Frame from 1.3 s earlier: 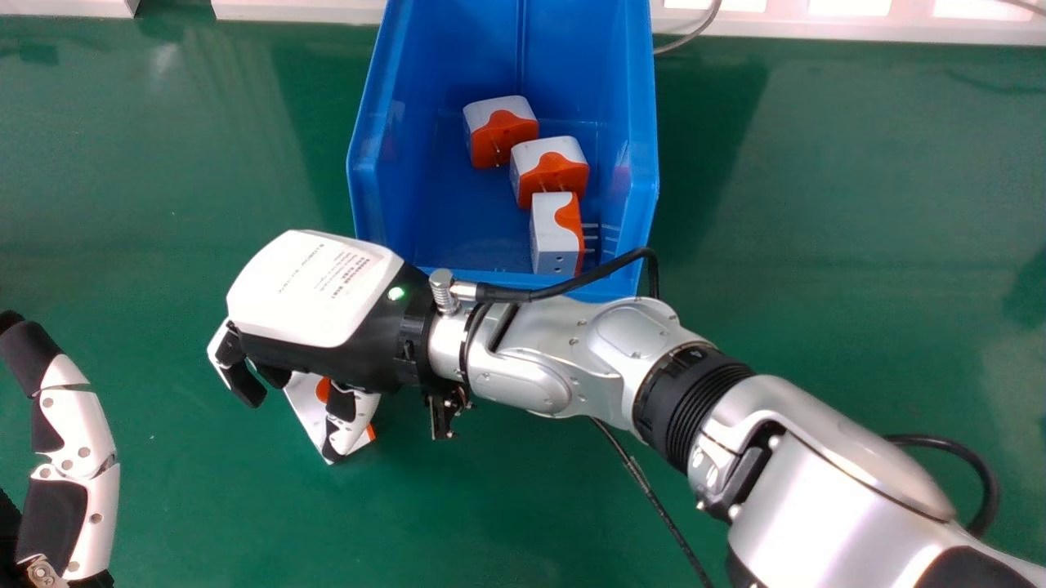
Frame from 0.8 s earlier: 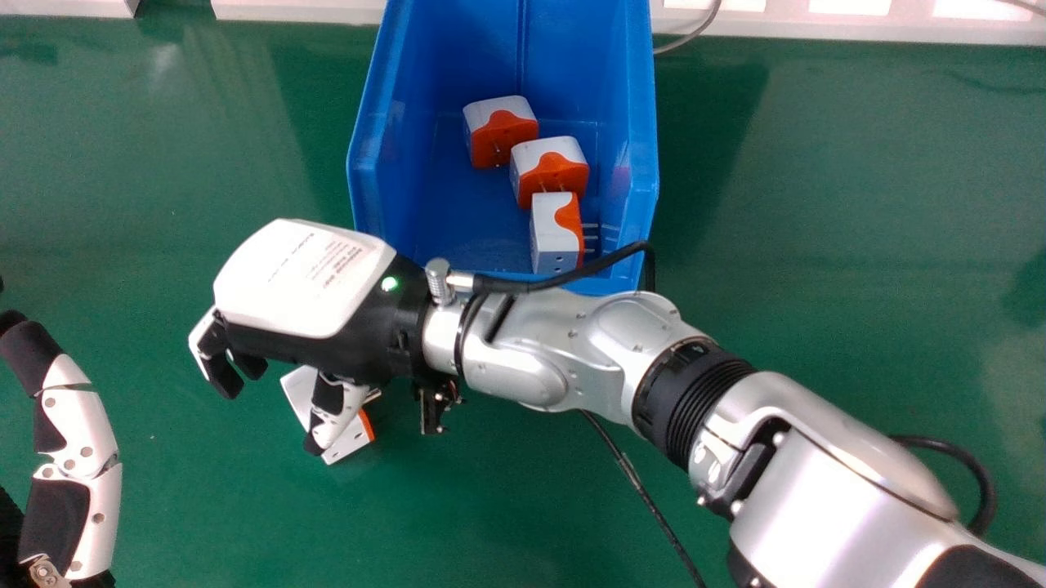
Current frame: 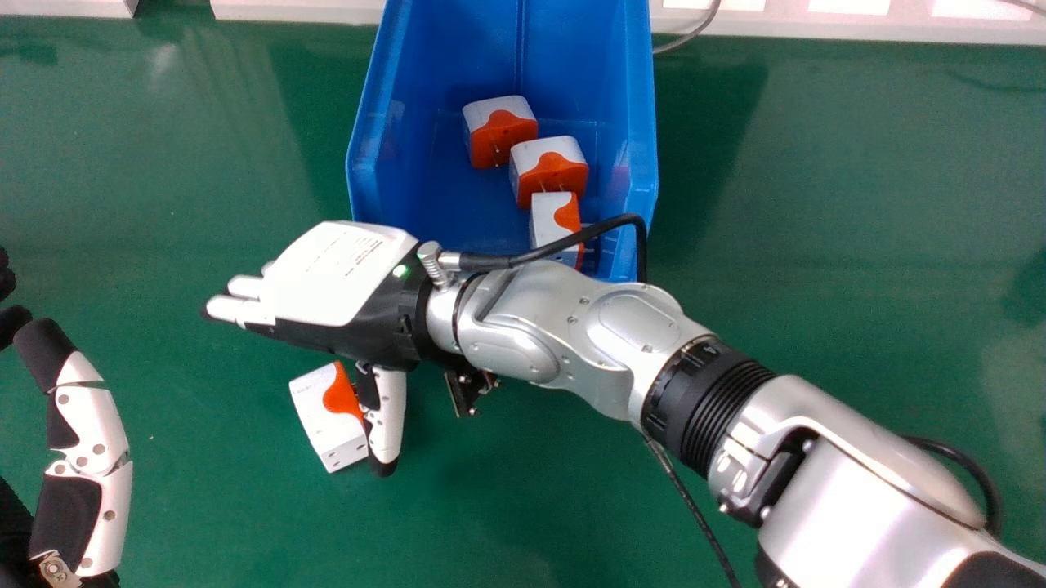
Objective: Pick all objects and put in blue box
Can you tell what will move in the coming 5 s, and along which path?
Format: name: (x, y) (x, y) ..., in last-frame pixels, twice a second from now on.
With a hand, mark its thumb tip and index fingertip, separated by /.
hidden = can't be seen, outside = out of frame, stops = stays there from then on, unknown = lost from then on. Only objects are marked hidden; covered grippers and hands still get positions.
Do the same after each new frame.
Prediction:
white and orange plug adapter: (332, 416) (332, 416) (332, 420) (330, 448) (327, 471) (319, 449) (311, 426) (324, 407) (415, 201) (490, 108) (486, 171)
left robot hand: (31, 330)/(20, 314) (29, 330)/(18, 315) (28, 330)/(17, 317) (30, 330)/(19, 316) (34, 330)/(22, 315) (40, 330)/(27, 315) (46, 330)/(31, 315) (60, 327)/(42, 315) stops
right robot hand: (384, 469)/(209, 310) (386, 481)/(208, 318) (408, 517)/(218, 381) (400, 522)/(250, 424) (383, 514)/(277, 448) (363, 496)/(265, 428) (343, 479)/(253, 408) (350, 472)/(265, 390) (418, 268)/(363, 155) (485, 168)/(459, 70) (501, 192)/(451, 29)

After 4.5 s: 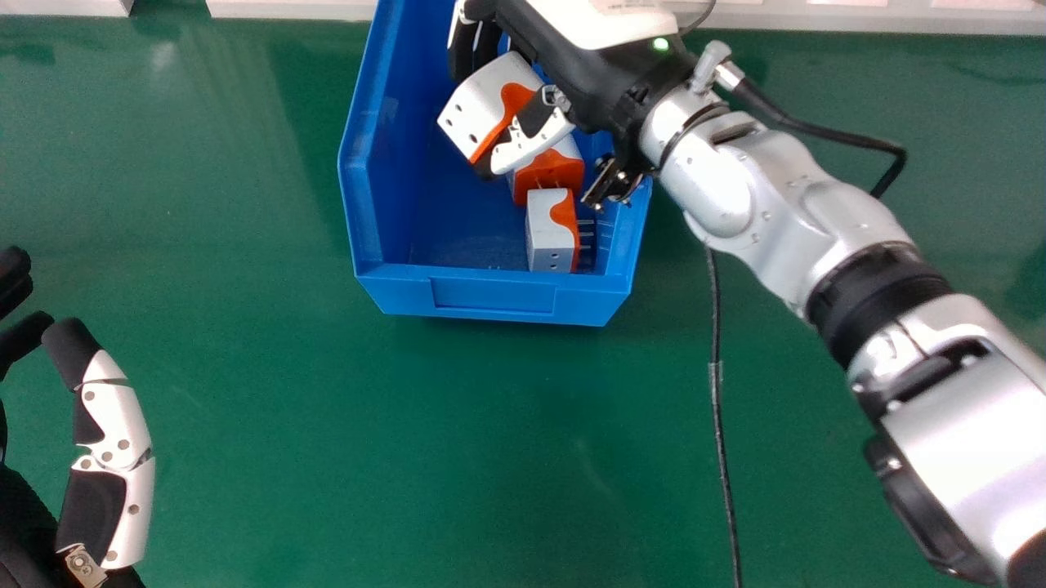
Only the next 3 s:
white and orange plug adapter: (490, 108) (486, 171) (490, 198) (488, 202) stops
left robot hand: (60, 328)/(42, 319) (60, 329)/(42, 319) (70, 327)/(53, 312) (90, 333)/(78, 317) (105, 337)/(98, 323) (116, 336)/(111, 321) (123, 335)/(119, 320)
right robot hand: (485, 168)/(459, 70) (501, 192)/(451, 29) (432, 167)/(459, 5) (538, 204)/(612, 12) (636, 271)/(702, 49) (624, 314)/(690, 99) (618, 340)/(683, 129)

